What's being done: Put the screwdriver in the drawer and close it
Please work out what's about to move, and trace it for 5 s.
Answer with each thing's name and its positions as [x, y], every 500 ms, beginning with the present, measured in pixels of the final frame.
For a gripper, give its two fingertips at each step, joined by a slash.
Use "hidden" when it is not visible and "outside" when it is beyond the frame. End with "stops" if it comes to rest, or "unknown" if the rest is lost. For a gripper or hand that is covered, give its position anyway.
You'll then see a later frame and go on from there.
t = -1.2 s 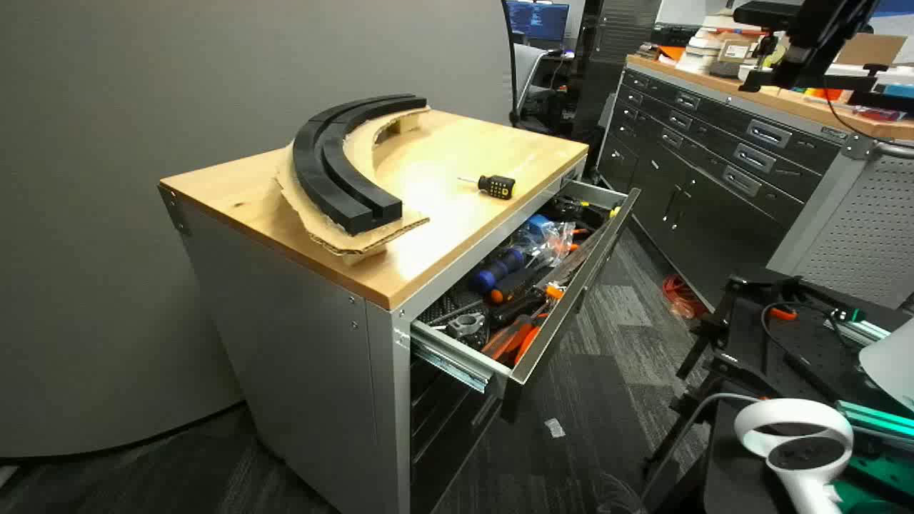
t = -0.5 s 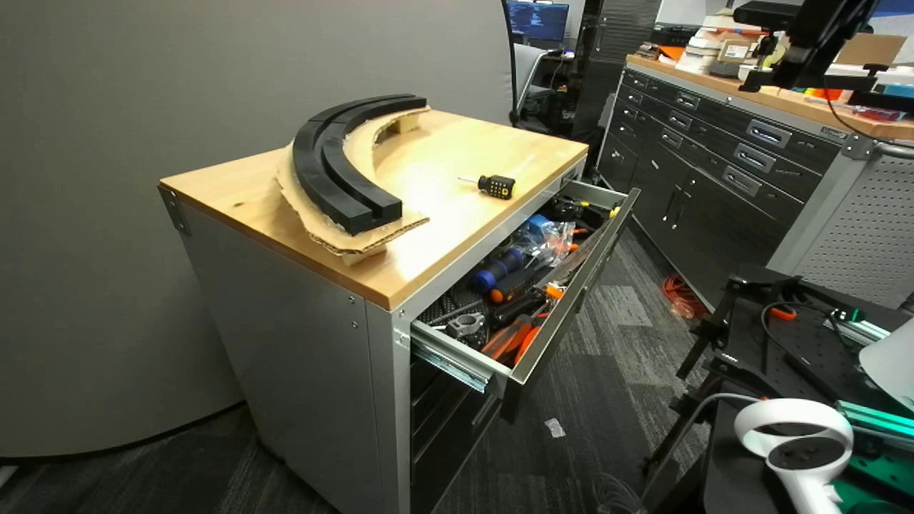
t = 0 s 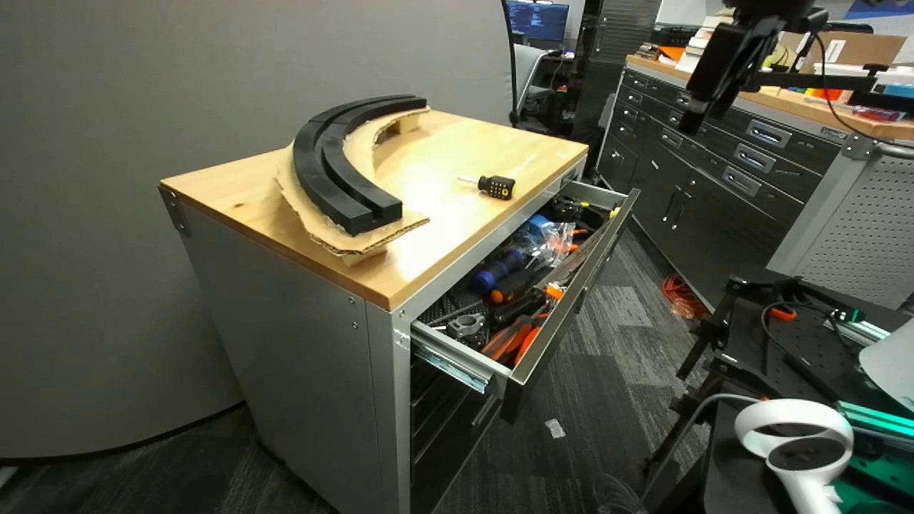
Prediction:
black and yellow stubby screwdriver: [490, 186] [490, 186] [489, 184] [485, 181] [482, 178] [491, 179] [503, 181] [516, 183] [531, 211] [546, 241] [558, 268]
gripper: [709, 117]/[684, 132] [595, 146]/[570, 162] [499, 177]/[470, 198] [461, 165]/[430, 187] [483, 156]/[452, 179] [503, 167]/[475, 188] [496, 183]/[483, 191] [515, 185]/[502, 195] [603, 217]/[593, 230] [584, 245]/[571, 256] [575, 242]/[549, 260]

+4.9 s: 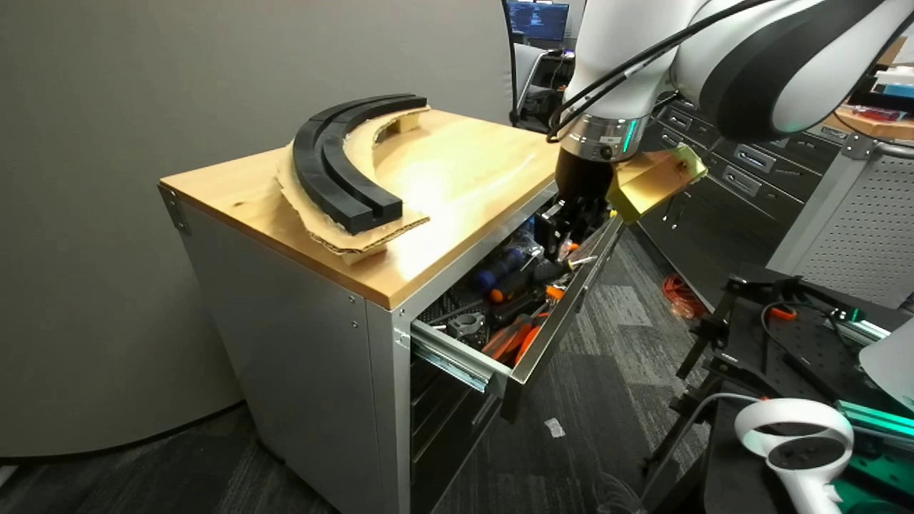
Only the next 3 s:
black metal tool drawer: [526, 283] [526, 283] [524, 282] [516, 280] [495, 273] [490, 271] [486, 270]
gripper: [573, 243]/[550, 259] [606, 249]/[573, 279] [630, 281]/[614, 305] [580, 306]/[578, 308] [521, 296]/[520, 297] [488, 300]/[487, 302] [516, 292]/[502, 311]

